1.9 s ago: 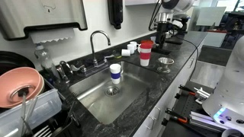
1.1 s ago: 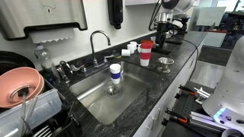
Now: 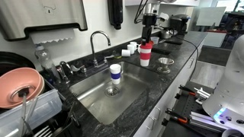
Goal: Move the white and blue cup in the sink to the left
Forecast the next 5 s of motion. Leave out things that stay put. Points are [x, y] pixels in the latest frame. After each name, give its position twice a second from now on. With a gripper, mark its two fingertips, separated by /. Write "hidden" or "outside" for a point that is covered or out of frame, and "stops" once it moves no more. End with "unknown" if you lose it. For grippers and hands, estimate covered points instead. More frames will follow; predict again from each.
gripper: [147, 43]/[144, 45] [137, 45]/[134, 48] [137, 45]/[134, 48] [133, 44]/[130, 47] [124, 47]/[120, 51] [122, 48]/[118, 51] [123, 54]/[118, 57] [122, 60]/[118, 63] [121, 62]/[117, 65] stops

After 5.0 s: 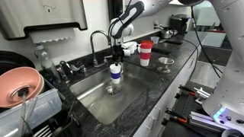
white cup with blue band: [116, 74] [116, 74] [115, 73] [115, 73] [115, 73] [116, 73] [120, 73] [124, 75] [124, 76] [122, 77] [117, 79]
gripper: [122, 63]/[117, 66] [122, 63]/[117, 66] [120, 65]/[117, 67] [119, 66]/[118, 67] [118, 66]/[117, 66] [118, 66]/[118, 67] [122, 66]/[122, 66] [126, 67]/[126, 68] [126, 67]/[126, 68] [124, 68]/[124, 69] [115, 68]/[116, 69]

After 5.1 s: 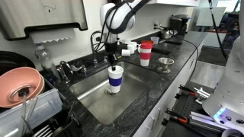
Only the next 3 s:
white cup with blue band: [116, 79] [114, 80] [113, 82] [113, 91] [113, 97] [113, 98] [113, 99]
gripper: [113, 69]/[114, 70] [111, 71]/[111, 71] [111, 72]/[111, 72] [108, 81]/[109, 81] [109, 88]/[109, 89] [106, 88]/[109, 90] [103, 84]/[110, 88]

